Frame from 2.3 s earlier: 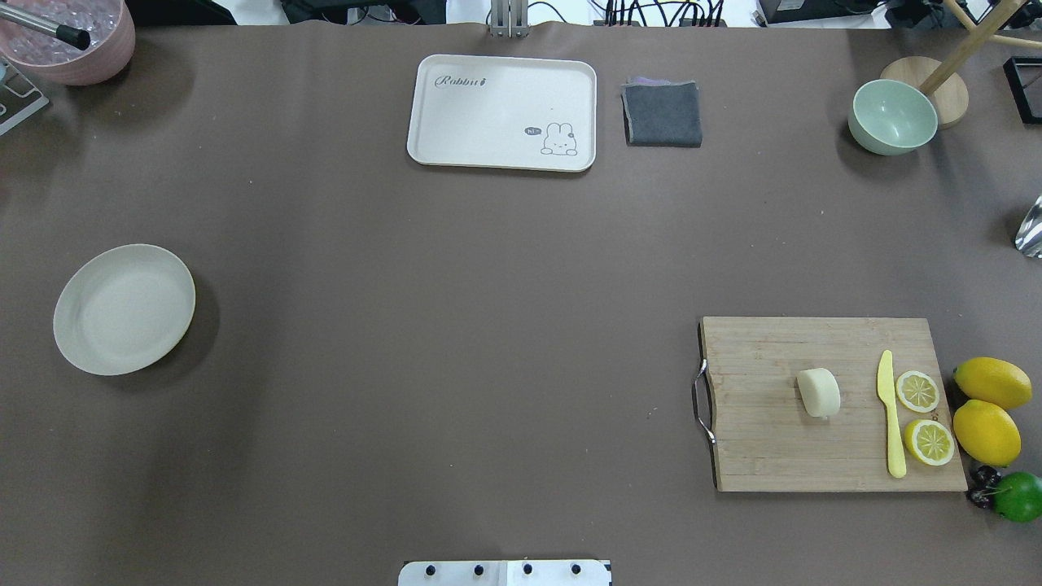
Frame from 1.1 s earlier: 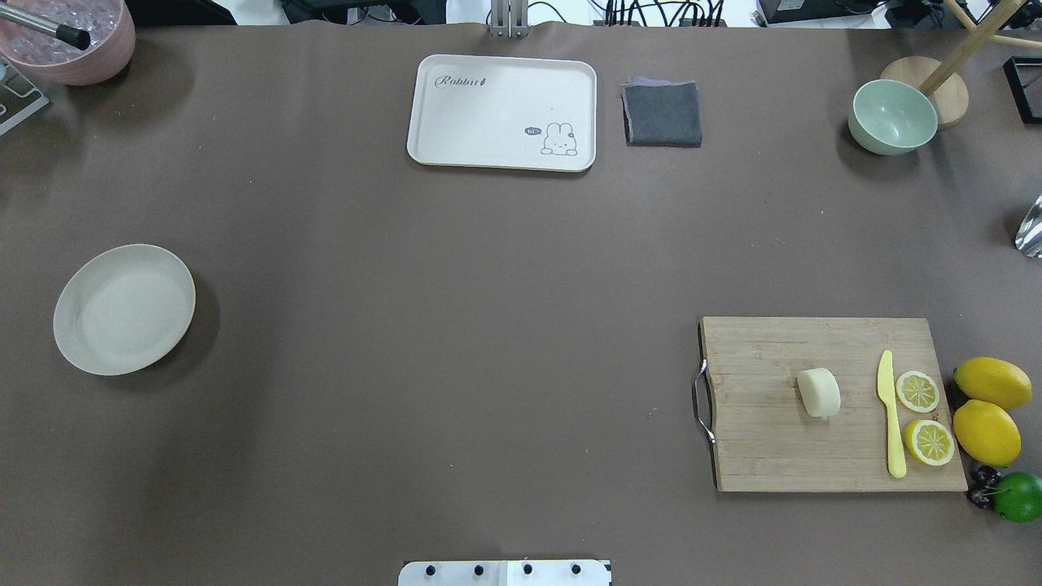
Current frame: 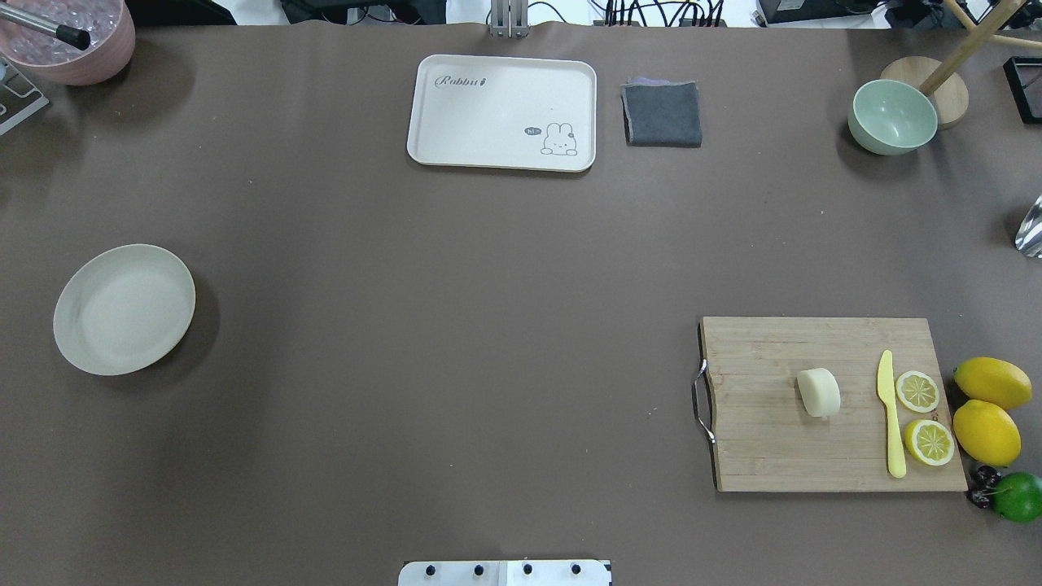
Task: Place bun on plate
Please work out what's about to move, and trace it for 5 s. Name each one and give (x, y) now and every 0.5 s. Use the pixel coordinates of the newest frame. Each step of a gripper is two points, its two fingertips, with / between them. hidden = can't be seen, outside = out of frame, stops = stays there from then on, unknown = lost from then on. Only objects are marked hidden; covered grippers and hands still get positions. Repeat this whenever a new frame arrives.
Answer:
round cream plate: (125, 309) (125, 309) (125, 309) (125, 309) (125, 309) (125, 309) (172, 288) (223, 264) (343, 279) (450, 299) (483, 327)
robot's left gripper: outside outside outside outside/(40, 278) (31, 298)/(72, 301) (59, 311)/(75, 313) (77, 305)/(78, 305) (154, 276)/(155, 275) (304, 278)/(306, 278) (405, 324)/(407, 324) (396, 321)/(426, 314)
robot's right gripper: outside outside (965, 247)/(1031, 250) (908, 283)/(971, 287) (871, 307)/(934, 311) (867, 309)/(930, 313) (866, 308)/(930, 312) (865, 308)/(929, 312) (859, 307)/(922, 311) (819, 318)/(882, 323) (790, 353)/(853, 354)

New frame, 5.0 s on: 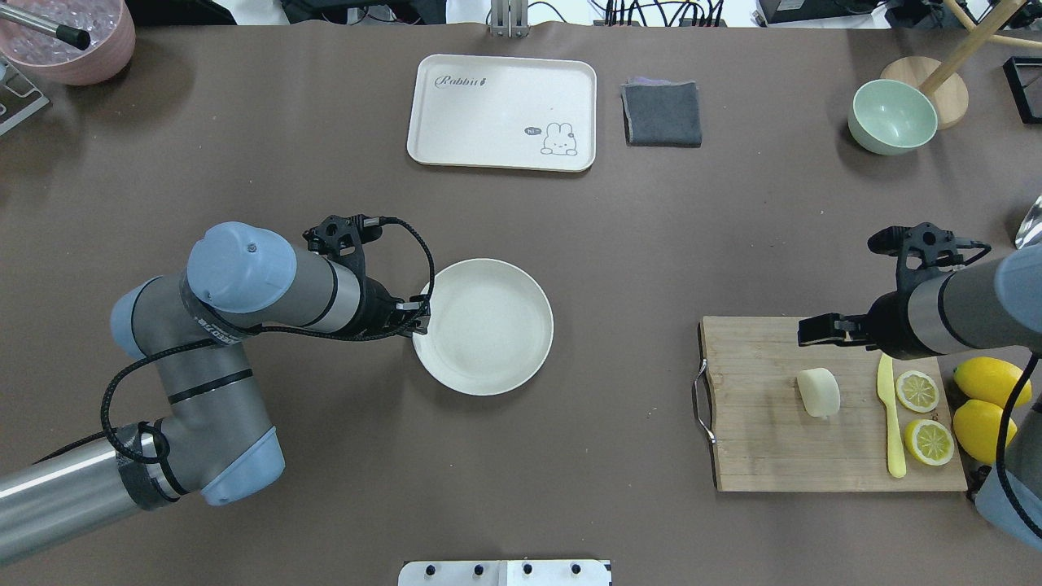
white steamed bun: (819, 392) (819, 392) (812, 391) (753, 366) (675, 334) (601, 334) hidden hidden hidden hidden hidden
robot's left gripper: (400, 324)/(427, 318) (326, 261)/(382, 246) (175, 157)/(236, 148) outside outside outside outside outside outside outside outside
robot's right gripper: (791, 350)/(854, 352) (783, 381)/(845, 378) (791, 392)/(823, 390) (767, 368)/(774, 368) (663, 328)/(669, 328) (567, 336)/(573, 336) (487, 331)/(498, 332) (452, 328)/(512, 334) (446, 319)/(510, 327) (507, 246)/(572, 254) (650, 184)/(716, 187)

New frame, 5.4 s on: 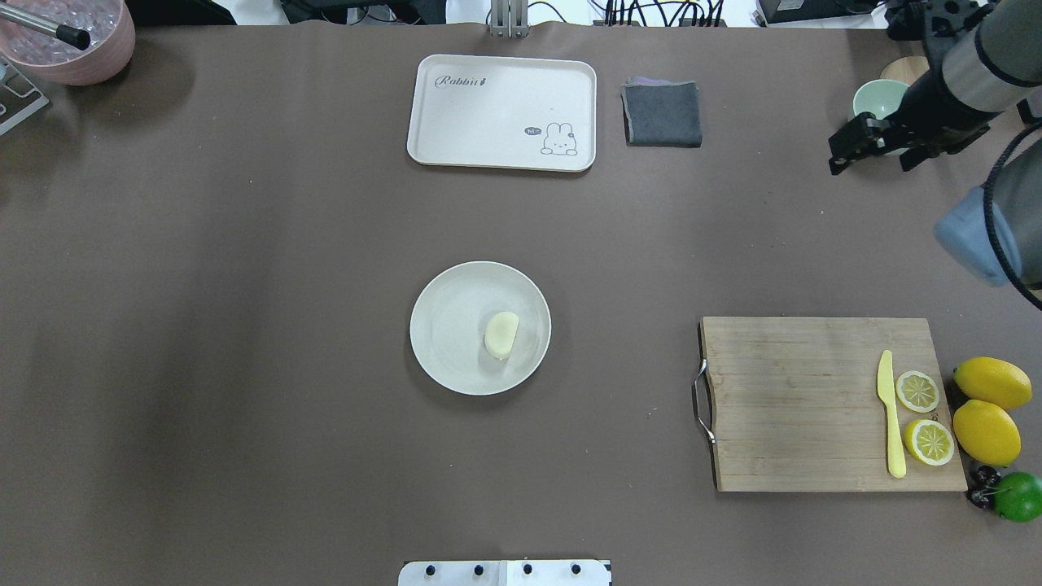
robot's right gripper: (808, 165)/(875, 162) (999, 204)/outside outside outside outside outside outside stops

